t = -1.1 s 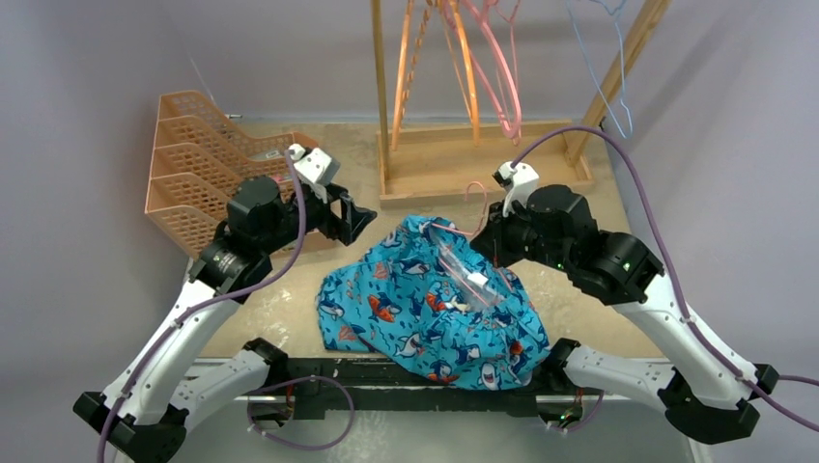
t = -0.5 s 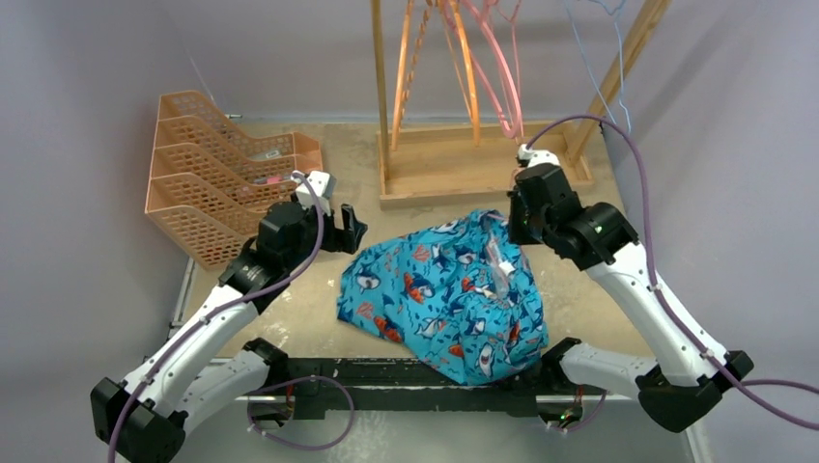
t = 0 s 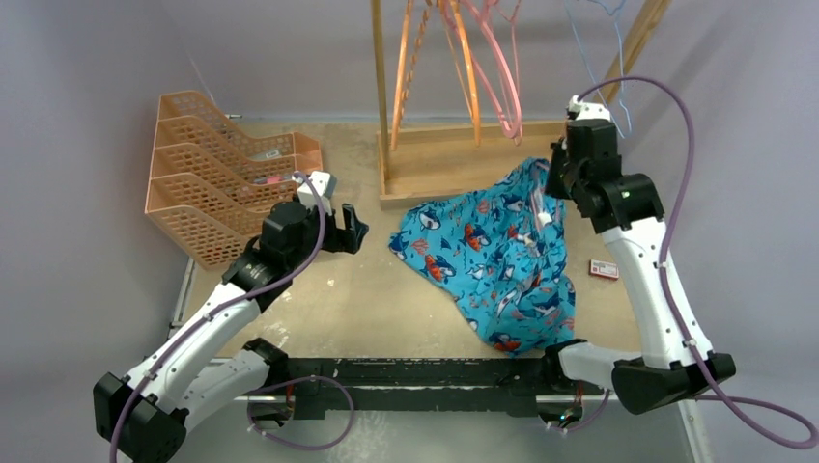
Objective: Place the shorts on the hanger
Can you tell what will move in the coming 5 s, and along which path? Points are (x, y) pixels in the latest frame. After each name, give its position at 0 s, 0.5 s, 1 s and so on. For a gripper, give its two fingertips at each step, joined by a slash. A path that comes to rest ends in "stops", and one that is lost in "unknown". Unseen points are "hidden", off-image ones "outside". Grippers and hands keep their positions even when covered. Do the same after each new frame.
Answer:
blue shark-print shorts: (499, 253) (530, 199) (540, 160) (532, 140) (529, 123) (526, 124) (523, 131) stops
pink wire hanger: (553, 183) (571, 108) (568, 68) (559, 47) (554, 27) (550, 29) (546, 40) stops
robot's left gripper: (336, 218)/(366, 226) (332, 216)/(363, 224) (330, 217)/(362, 224) (333, 217)/(363, 226) (337, 219)/(367, 228) (338, 220)/(367, 229) (338, 220)/(367, 229) (325, 216)/(359, 221) (302, 177)/(341, 176) (283, 180)/(323, 178) (293, 210)/(330, 207)
robot's right gripper: (556, 179)/(556, 179) (575, 101)/(575, 101) (580, 57)/(580, 57) (575, 27)/(575, 27) (572, 6)/(572, 6) (571, 5)/(571, 5) (562, 26)/(582, 23) (553, 76)/(602, 77) (549, 125)/(596, 126) (538, 179)/(581, 173) (523, 207)/(560, 203)

